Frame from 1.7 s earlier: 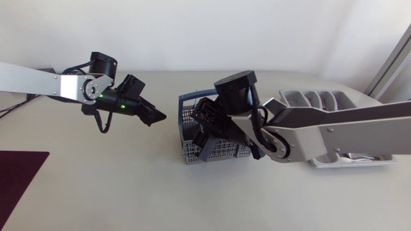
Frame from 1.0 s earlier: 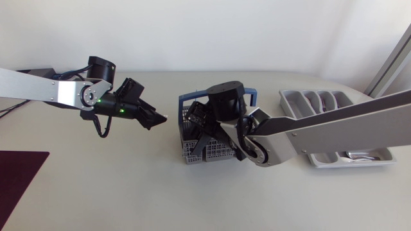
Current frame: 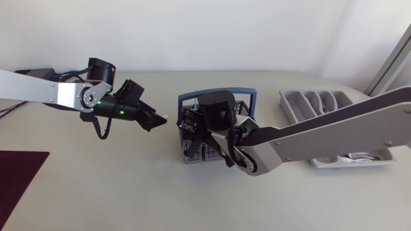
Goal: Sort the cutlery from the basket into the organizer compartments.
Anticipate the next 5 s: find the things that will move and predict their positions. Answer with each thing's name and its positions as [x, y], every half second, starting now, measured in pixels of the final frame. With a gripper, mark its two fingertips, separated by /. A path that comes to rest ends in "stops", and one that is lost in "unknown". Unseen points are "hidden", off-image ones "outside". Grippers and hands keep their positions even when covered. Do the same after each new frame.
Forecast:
blue straw: hidden hidden hidden hidden [275, 110] [309, 117] [317, 121] [315, 127] [313, 133] [310, 136] [310, 136]
robot's left gripper: [156, 115]/[167, 126] [155, 114]/[167, 126] [154, 115]/[165, 128] [152, 113]/[164, 126] [153, 113]/[165, 126] [156, 114]/[168, 128] [156, 115]/[168, 128] [156, 115]/[168, 128] [156, 115]/[168, 129] [158, 109]/[171, 121] [167, 100]/[174, 104]
robot's right gripper: [189, 118]/[190, 116] [191, 116]/[191, 116] [180, 116]/[180, 116] [187, 105]/[187, 105] [253, 92]/[253, 92] [307, 89]/[307, 89] [316, 94]/[316, 94] [312, 107]/[312, 107] [306, 106]/[311, 106] [284, 105]/[295, 103] [261, 133]/[265, 130]

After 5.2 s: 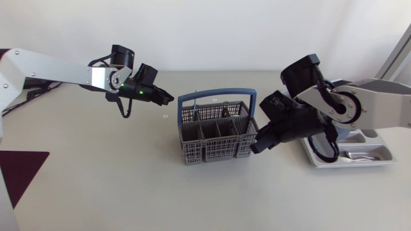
gray cutlery basket with blue handle: [218, 130] [217, 128] [200, 132] [224, 151] [248, 170] [231, 161] [225, 161] [225, 161] [225, 160] [223, 153] [218, 143]
blue straw: [195, 107] [193, 108] [175, 127] [200, 156] [224, 184] [206, 173] [200, 171] [200, 171] [200, 169] [200, 163] [207, 157]
green plastic spoon: [239, 114] [235, 112] hidden hidden [227, 142] [221, 136] [221, 137] [221, 137] [221, 136] [219, 131] [207, 126]
robot's left gripper: [172, 101]/[175, 102] [183, 117]/[184, 117] [172, 137]/[172, 137] [179, 156]/[179, 156] [167, 136]/[167, 136] [168, 137]/[168, 137] [167, 135]/[167, 135] [173, 124]/[173, 124] [185, 109]/[185, 109] [207, 110]/[207, 110] [202, 114]/[202, 114]
robot's right gripper: [257, 141]/[258, 140] [251, 137]/[251, 137] [236, 112]/[236, 112] [218, 106]/[218, 106] [246, 119]/[246, 119] [238, 121]/[238, 121] [242, 122]/[242, 122] [263, 133]/[263, 133] [261, 194]/[261, 194] [246, 199]/[246, 199] [253, 175]/[253, 175]

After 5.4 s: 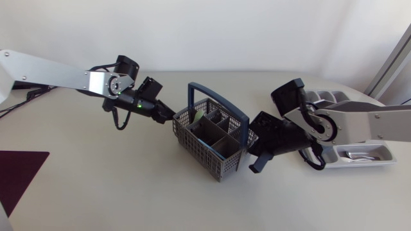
gray cutlery basket with blue handle: [214, 135] [201, 131] [195, 130] stops
blue straw: [214, 152] [216, 144] [217, 141] [217, 141] [217, 141] [217, 141] [217, 141] hidden hidden hidden [293, 122]
green plastic spoon: [195, 123] [179, 129] [173, 132] stops
robot's left gripper: [182, 122]/[182, 122] [161, 139]/[161, 139] [157, 139]/[157, 139] [151, 135]/[151, 135] [154, 142]/[154, 142] [158, 144]/[158, 144] [159, 147]/[159, 147] stops
robot's right gripper: [248, 153]/[248, 153] [235, 129]/[235, 129] [241, 129]/[242, 128] [245, 133]/[249, 127] [225, 141]/[230, 132] [218, 143]/[223, 133] [214, 141]/[218, 132] [212, 137]/[214, 135] [212, 130]/[212, 130] [230, 106]/[230, 106] [305, 109]/[305, 109]

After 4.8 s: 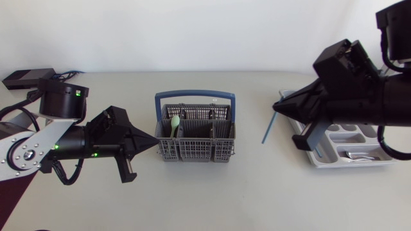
gray cutlery basket with blue handle: [195, 130] [195, 130] [195, 130] [195, 130] [195, 130] [195, 130] [195, 130] [196, 130] [204, 130] [205, 130] [207, 129]
blue straw: [272, 120] [303, 127] [320, 136] [315, 136] [311, 136] stops
robot's left gripper: [159, 147]/[159, 147] [159, 147]/[159, 147] [160, 148]/[160, 148] [160, 148]/[160, 148] [160, 147]/[160, 147] [155, 143]/[155, 143] [153, 141]/[153, 141] [160, 151]/[160, 151] [170, 148]/[170, 148] stops
robot's right gripper: [272, 109]/[272, 109] [328, 104]/[328, 104] [316, 118]/[316, 118] [305, 115]/[305, 115] [304, 109]/[314, 108] [252, 94]/[265, 88] [200, 112]/[214, 105] [181, 123]/[194, 117] [179, 121]/[192, 115] [180, 124]/[192, 119] [182, 126]/[192, 121]

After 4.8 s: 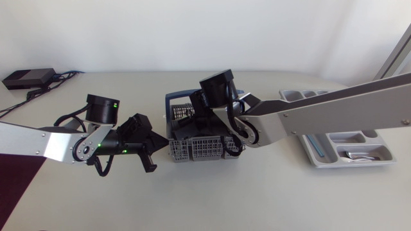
robot's left gripper: [170, 147]/[170, 147] [174, 148]/[174, 148] [175, 148]/[175, 148] [175, 148]/[175, 148] [176, 148]/[176, 148] [176, 148]/[176, 148] [177, 148]/[177, 148] [177, 148]/[177, 148] [177, 150]/[177, 150] stops
robot's right gripper: [180, 125]/[192, 119] [184, 124]/[194, 120] [186, 120]/[196, 117] [185, 116]/[194, 113] [183, 119]/[192, 116] [182, 123]/[189, 120] [181, 129]/[186, 126] [175, 130]/[181, 127] [177, 130]/[178, 129] [176, 128]/[176, 128] [180, 120]/[180, 120]

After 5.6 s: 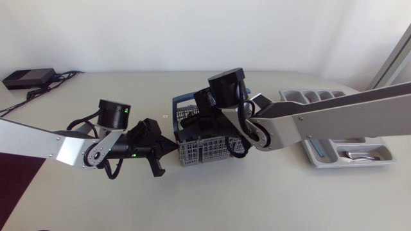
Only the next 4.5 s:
green plastic spoon: [182, 131] hidden hidden hidden hidden [184, 131] [186, 131] [185, 123] [209, 98] [250, 76]
robot's left gripper: [179, 151]/[179, 151] [179, 151]/[179, 151] [179, 151]/[179, 151] [179, 152]/[179, 152] [179, 152]/[179, 152] [179, 152]/[179, 152] [180, 153]/[180, 153] [180, 153]/[180, 153] [174, 145]/[174, 145] [169, 136]/[169, 136]
robot's right gripper: [181, 124]/[190, 120] [178, 125]/[189, 122] [177, 127]/[187, 123] [175, 125]/[181, 123] [177, 127]/[182, 125] [177, 127]/[177, 126] [183, 130]/[183, 130] [180, 123]/[180, 123] [188, 87]/[188, 87] [288, 70]/[288, 70]

